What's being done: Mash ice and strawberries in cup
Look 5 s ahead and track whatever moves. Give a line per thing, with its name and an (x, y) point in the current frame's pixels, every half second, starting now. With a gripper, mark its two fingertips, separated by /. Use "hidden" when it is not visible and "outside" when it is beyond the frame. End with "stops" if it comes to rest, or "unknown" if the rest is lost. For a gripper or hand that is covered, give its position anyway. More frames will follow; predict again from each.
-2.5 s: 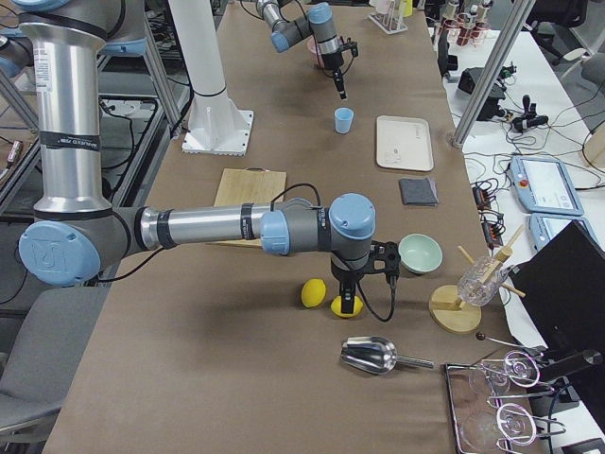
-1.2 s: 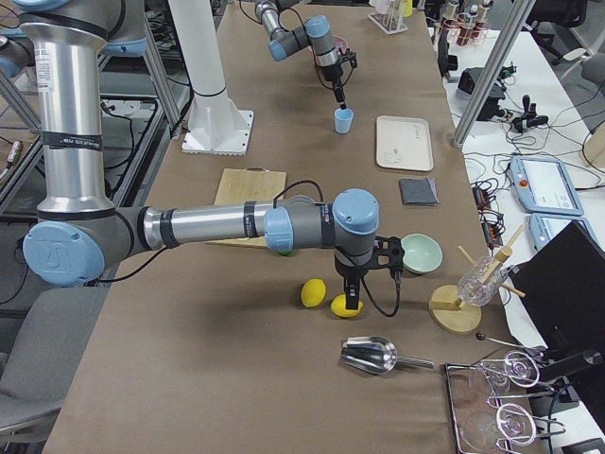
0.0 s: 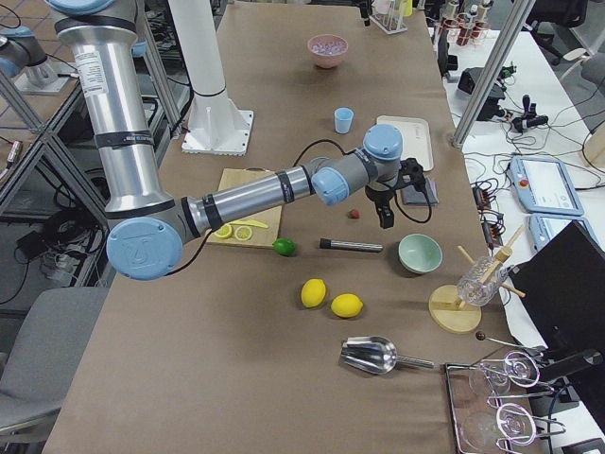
red strawberry: (354, 214) (354, 214) (354, 214) (354, 214) (354, 214) (355, 214) (356, 206) (356, 172) (356, 137) (355, 111) hidden
robot's left gripper: (371, 17)/(368, 27) (367, 8)/(362, 17) (367, 8)/(362, 17) (368, 8)/(363, 17) (369, 8)/(364, 16) (369, 7)/(364, 16) (369, 8)/(364, 16) (369, 7)/(364, 16) (369, 4)/(365, 13) outside/(367, 8) outside/(366, 6)
robot's right gripper: (374, 199)/(384, 225) (371, 197)/(379, 220) (361, 198)/(367, 218) (356, 203)/(361, 222) (355, 203)/(359, 223) (355, 210)/(358, 222) (363, 210)/(364, 218) (385, 177)/(386, 185) (375, 128)/(376, 135) (355, 106)/(356, 112) (347, 107)/(348, 113)

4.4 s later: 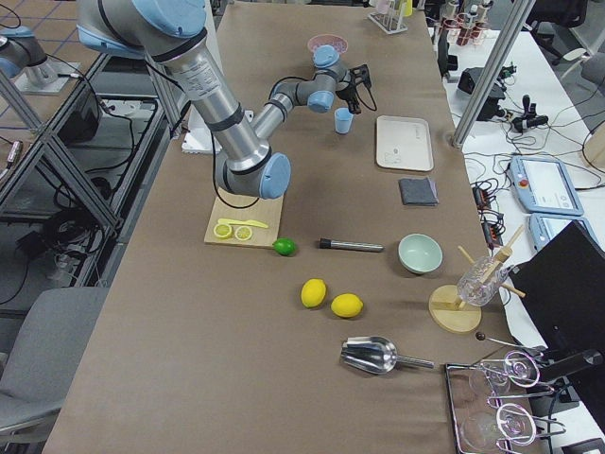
robot's right gripper: (358, 107)/(360, 114) (349, 106)/(350, 112) (343, 106)/(345, 115) (343, 99)/(345, 117) (356, 106)/(358, 122) (378, 163)/(381, 183) (376, 211)/(376, 233) (384, 234)/(385, 257) (379, 228)/(381, 251) (374, 227)/(376, 249) (372, 233)/(374, 255)

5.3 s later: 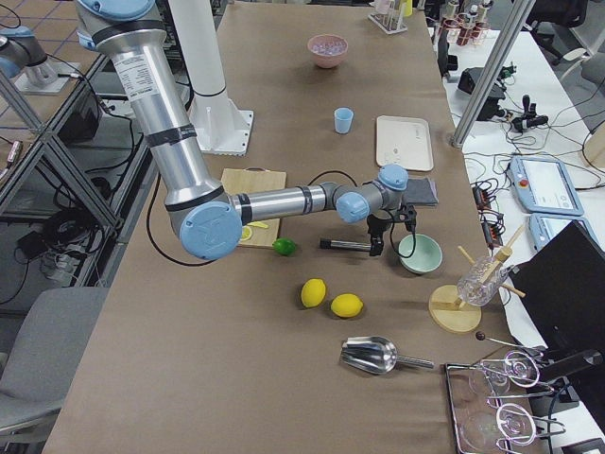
steel muddler with black tip: (351, 246) (353, 243) (356, 241) (373, 219) (386, 177) (379, 138) (362, 103) (353, 84) (355, 87) (356, 90) (353, 96)
robot's left gripper: outside/(372, 4) outside/(373, 4) outside/(373, 4) outside/(372, 4) outside/(369, 5) outside outside outside stops
robot's right gripper: (371, 235)/(373, 256) (370, 243)/(371, 252) (372, 241)/(373, 248) (394, 217)/(395, 224) (408, 170)/(410, 177) (398, 121)/(402, 127) (370, 88)/(375, 92) (364, 60)/(369, 65) (367, 67)/(371, 71) (364, 75)/(368, 80) (360, 83)/(363, 88)

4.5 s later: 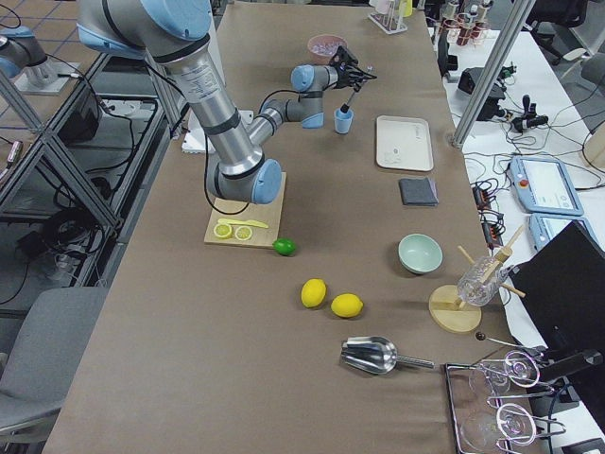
steel muddler with black tip: (356, 90) (352, 96) (350, 96) (353, 88) (359, 85) (362, 83) (361, 86) (359, 89) (371, 80) (384, 81) (391, 124)
robot's right gripper: (364, 76)/(367, 80) (359, 84)/(363, 88) (357, 84)/(360, 88) (362, 68)/(366, 73) (372, 64)/(376, 68) (367, 74)/(371, 79) (364, 86)/(368, 90) (366, 79)/(370, 83) (380, 59)/(384, 64) (396, 59)/(400, 64) (437, 105)/(441, 111)

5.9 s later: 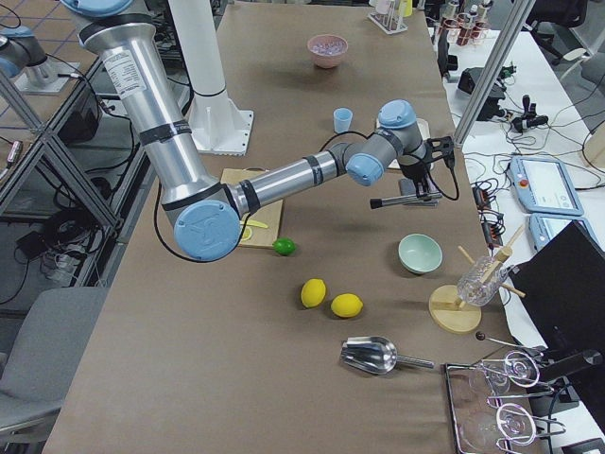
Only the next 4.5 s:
steel muddler with black tip: (406, 200) (386, 215) (367, 230) (348, 246) (347, 248) (347, 249) (347, 249) (347, 249) hidden hidden
robot's right gripper: (427, 193)/(428, 200) (400, 208)/(400, 214) (376, 231)/(377, 237) (367, 243)/(368, 250) (367, 238)/(370, 254) (376, 219)/(380, 241) (372, 226)/(378, 252) (344, 269)/(345, 301) (327, 297)/(323, 331) (331, 307)/(328, 341)

